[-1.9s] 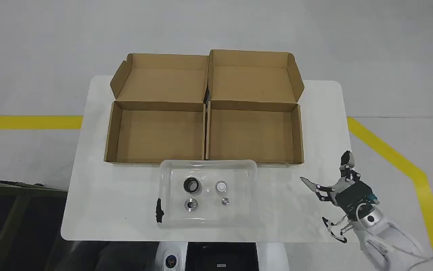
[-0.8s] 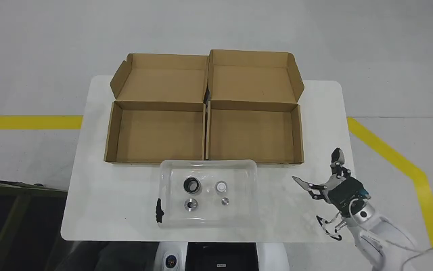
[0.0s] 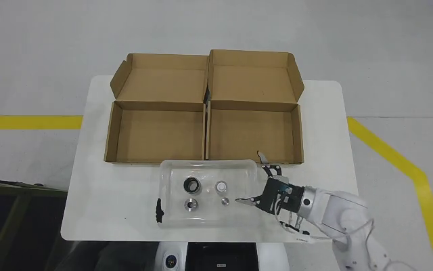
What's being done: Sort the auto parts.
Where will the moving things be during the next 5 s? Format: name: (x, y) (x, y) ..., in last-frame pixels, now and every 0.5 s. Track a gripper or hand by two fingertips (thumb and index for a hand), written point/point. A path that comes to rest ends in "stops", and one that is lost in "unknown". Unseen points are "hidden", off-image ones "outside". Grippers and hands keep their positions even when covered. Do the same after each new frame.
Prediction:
small white bottle: (221, 187) (221, 187) (221, 187) (221, 187) (220, 186) (215, 180) (212, 167) (212, 153) (215, 140) (222, 125) (227, 121)
robot's right gripper: (236, 203)/(254, 154) (220, 216)/(228, 167) (215, 219)/(222, 172) (214, 206)/(220, 172) (214, 194)/(216, 181) (209, 190)/(211, 174) (205, 175)/(208, 157) (206, 162)/(212, 144) (207, 146)/(213, 130) (215, 130)/(222, 117) (221, 121)/(228, 110)

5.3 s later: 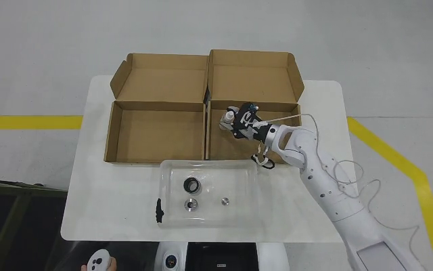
small metal fitting: (225, 201) (225, 201) (225, 201) (225, 201) hidden hidden hidden (225, 201) (225, 201) (223, 200) (214, 191)
white handheld controller: (99, 262) (99, 262) (87, 270) hidden hidden hidden hidden hidden hidden hidden hidden
robot's right gripper: (220, 122)/(226, 112) (218, 126)/(227, 110) (221, 124)/(234, 100) (222, 146)/(232, 119) (220, 186)/(227, 155) (219, 210)/(222, 175) (222, 215)/(224, 181) (225, 214)/(224, 184) (225, 211)/(224, 189) (223, 204)/(223, 198) (212, 198)/(212, 192)

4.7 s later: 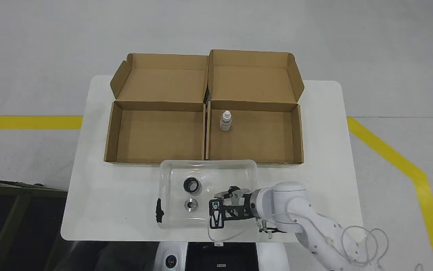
small metal fitting: (221, 200) (209, 185) (214, 167) (219, 153) (227, 143) (234, 133) (239, 128) hidden hidden hidden (240, 128)
white handheld controller: hidden hidden hidden hidden hidden hidden (95, 270) (103, 266) (106, 264) (103, 268) hidden
robot's right gripper: (219, 205)/(219, 198) (208, 189)/(208, 182) (213, 170)/(214, 163) (218, 157)/(221, 150) (228, 141)/(231, 135) (231, 137)/(234, 131) (235, 133)/(237, 127) (237, 131)/(239, 125) (237, 132)/(239, 126) (236, 132)/(243, 114) (232, 146)/(241, 123)

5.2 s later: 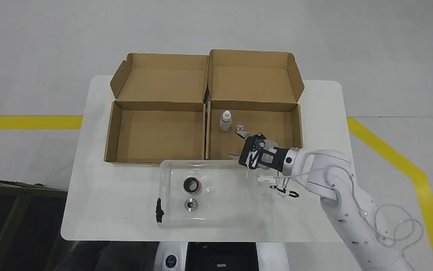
black cylindrical sleeve: (192, 185) (192, 185) (192, 185) (192, 185) (191, 185) (190, 185) (189, 186) (186, 185) (184, 177) (183, 164) (185, 144)
robot's right gripper: (229, 157)/(238, 133) (211, 191)/(217, 162) (196, 201)/(200, 170) (190, 202)/(194, 169) (188, 200)/(191, 169) (187, 198)/(190, 171) (185, 197)/(188, 176) (182, 195)/(184, 176) (179, 190)/(181, 168) (175, 177)/(179, 152) (178, 155)/(185, 131)

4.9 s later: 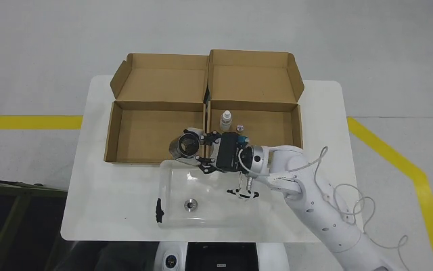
black cylindrical sleeve: (185, 146) (184, 136) (184, 127) (183, 121) (180, 122) (183, 121) (184, 121) stops
white handheld controller: hidden hidden hidden (49, 262) (53, 253) (58, 248) (60, 247) (49, 254) hidden hidden hidden
human hand: outside outside outside (35, 266)/(65, 257) (39, 257)/(69, 247) (45, 250)/(73, 241) (49, 249)/(75, 239) (37, 258)/(64, 246) outside outside outside
robot's right gripper: (177, 158)/(184, 134) (179, 146)/(186, 123) (179, 132)/(187, 112) (174, 129)/(182, 111) (173, 130)/(180, 113) (176, 127)/(183, 111) (179, 128)/(185, 112) (175, 128)/(185, 104) (162, 146)/(170, 110) (164, 178)/(169, 134) (167, 209)/(169, 164)

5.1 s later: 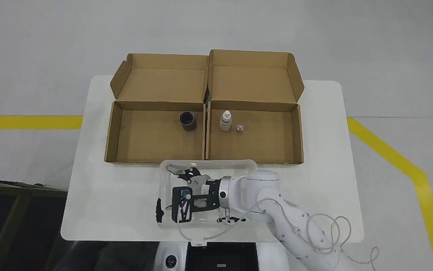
silver metal bushing: (191, 205) hidden hidden hidden hidden hidden (186, 197) (184, 182) (190, 160) (189, 148) (185, 137)
robot's right gripper: (168, 211)/(170, 167) (181, 217)/(183, 175) (187, 219)/(188, 181) (186, 220)/(185, 189) (186, 216)/(186, 193) (186, 212)/(186, 199) (180, 206)/(180, 192) (177, 191)/(180, 175) (183, 168)/(188, 151) (180, 155)/(185, 139) (177, 143)/(182, 127)

